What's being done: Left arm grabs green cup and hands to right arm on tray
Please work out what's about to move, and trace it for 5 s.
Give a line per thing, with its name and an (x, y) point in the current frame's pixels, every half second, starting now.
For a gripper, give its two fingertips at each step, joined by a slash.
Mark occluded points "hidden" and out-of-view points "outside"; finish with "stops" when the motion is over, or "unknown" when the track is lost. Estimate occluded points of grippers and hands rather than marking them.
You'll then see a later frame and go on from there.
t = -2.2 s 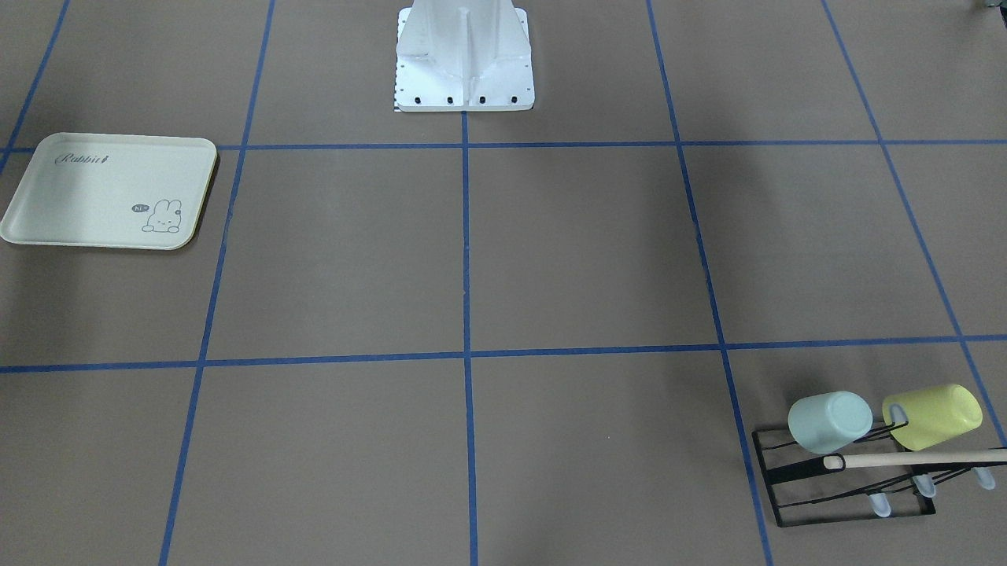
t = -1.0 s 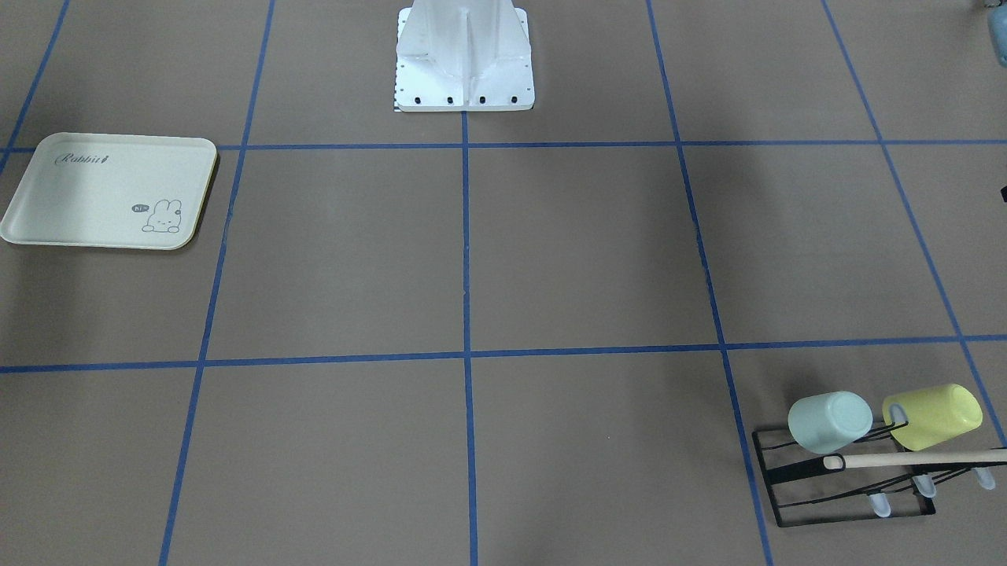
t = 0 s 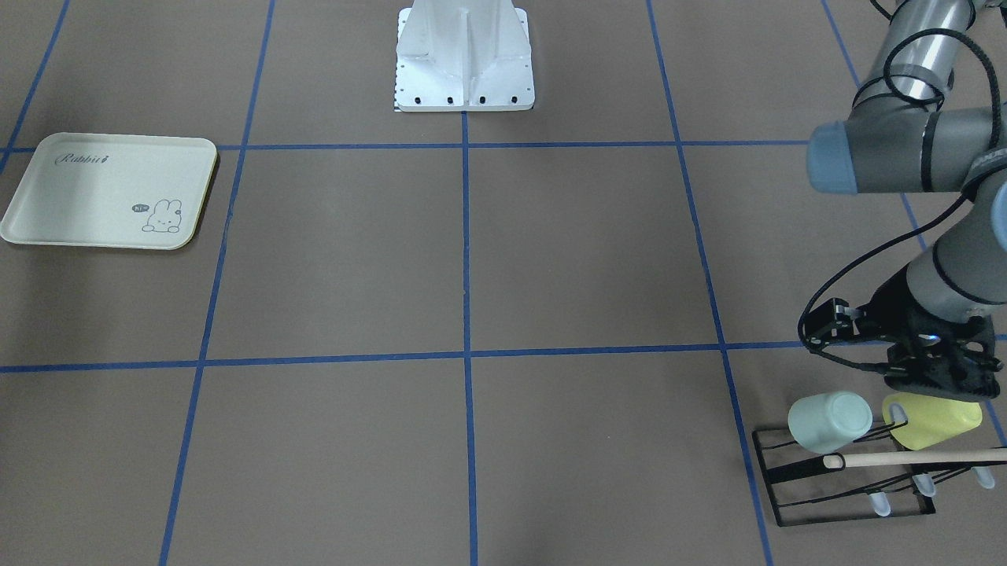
pale green cup: (829, 421) (829, 421) (829, 421) (829, 421) (839, 421) (866, 419) (836, 367) (778, 291) (720, 214) (660, 169) (601, 147)
robot's left gripper: (888, 356)/(816, 345) (871, 396)/(800, 385) (870, 408)/(799, 398) (871, 419)/(801, 409) (865, 419)/(805, 411) (894, 421)/(839, 414) (923, 363)/(861, 357) (858, 262)/(801, 260) (766, 186)/(719, 183) (686, 144)/(645, 135) (622, 128)/(586, 116)
robot's right gripper: outside outside outside outside outside outside outside outside outside (59, 257)/(3, 272) (141, 231)/(97, 249)

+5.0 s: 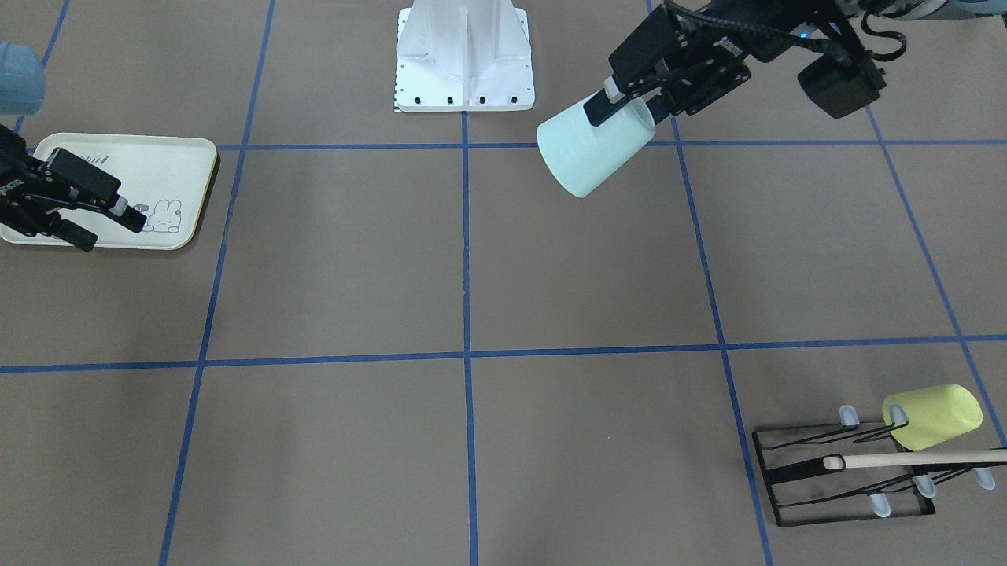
pale green cup: (595, 145) (545, 109) (495, 74) (445, 39) (424, 25) (411, 13) (395, 4) (386, 3) (379, 1) stops
robot's left gripper: (614, 128)/(579, 115) (533, 119)/(505, 105) (490, 90)/(476, 73) (462, 44)/(453, 25) (440, 24)/(430, 6) (427, 1)/outside outside outside outside outside (440, 2)/outside
robot's right gripper: (147, 228)/(104, 246) (193, 178)/(162, 206) (249, 102)/(231, 145) (310, 54)/(304, 106) (353, 26)/(357, 80) (364, 9)/(375, 62) (367, 1)/(379, 53) outside/(383, 26) (380, 1)/(382, 10) (379, 2)/(380, 7) (368, 1)/(369, 4)

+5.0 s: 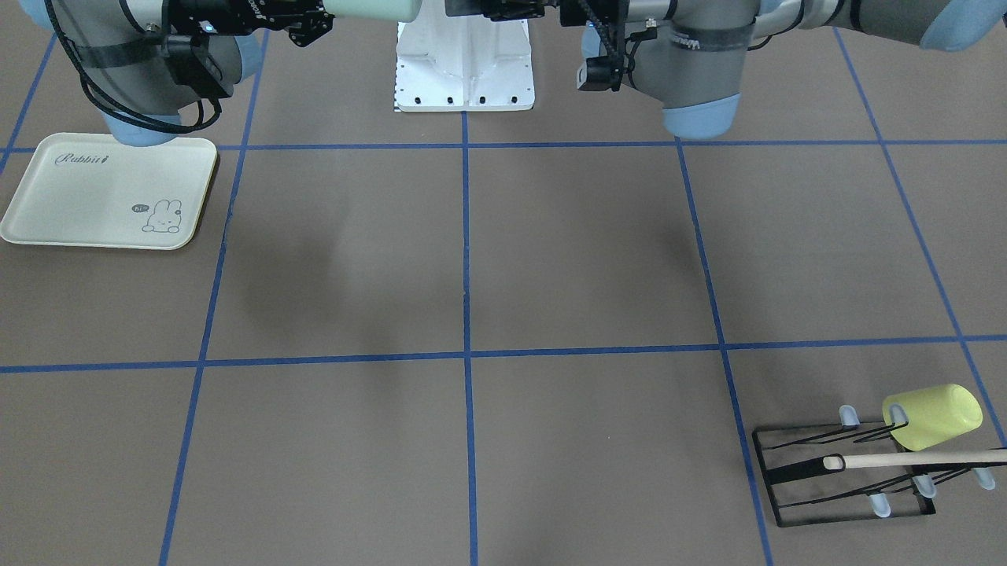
pale green cup: (371, 0) (307, 71) (234, 141) (143, 208) (52, 275) (37, 266) (45, 237) (67, 201) (81, 184) (90, 175) (92, 175)
robot's left gripper: (448, 6)/outside (530, 77)/(517, 46) (584, 147)/(562, 124) (596, 170)/(571, 155) (599, 174)/(574, 160) (603, 182)/(577, 171) (619, 190)/(593, 180) stops
robot's right gripper: (365, 2)/(366, 5) (304, 71)/(305, 73) (190, 171)/(190, 172) (75, 222)/(75, 223) (14, 285)/(14, 285) (10, 274)/(9, 274) (24, 219)/(21, 220) (43, 195)/(40, 195) (64, 179)/(62, 180) (70, 174)/(68, 174) (74, 174)/(70, 174)

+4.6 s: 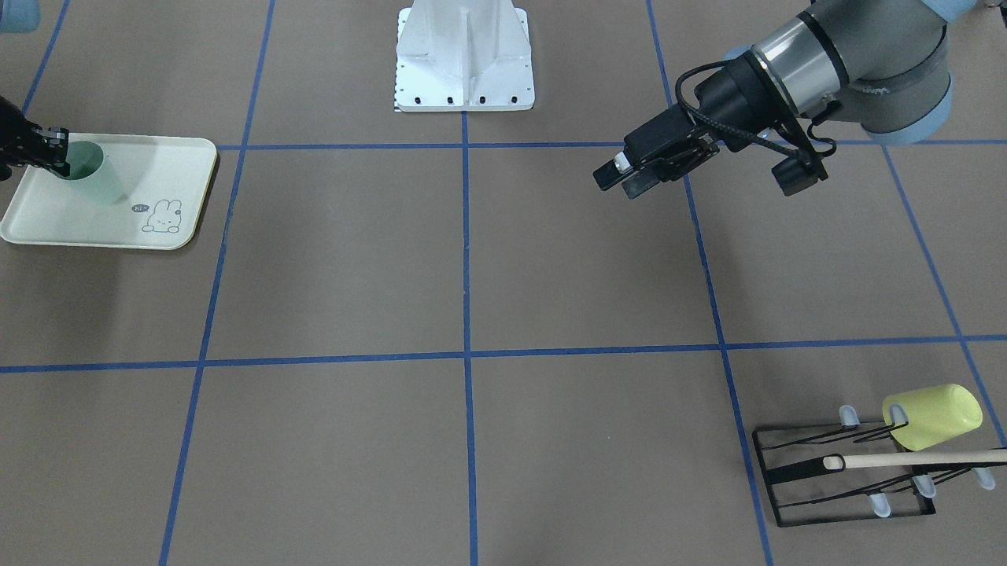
robot's left gripper: (624, 193)/(598, 182) (624, 192)/(598, 182) (651, 199)/(627, 188) (785, 232)/(760, 217) (968, 268)/(916, 253) outside/(982, 242) outside outside stops
robot's right gripper: (71, 174)/(68, 174) (75, 174)/(70, 174) (79, 162)/(27, 169) (7, 167)/outside outside outside outside outside outside stops

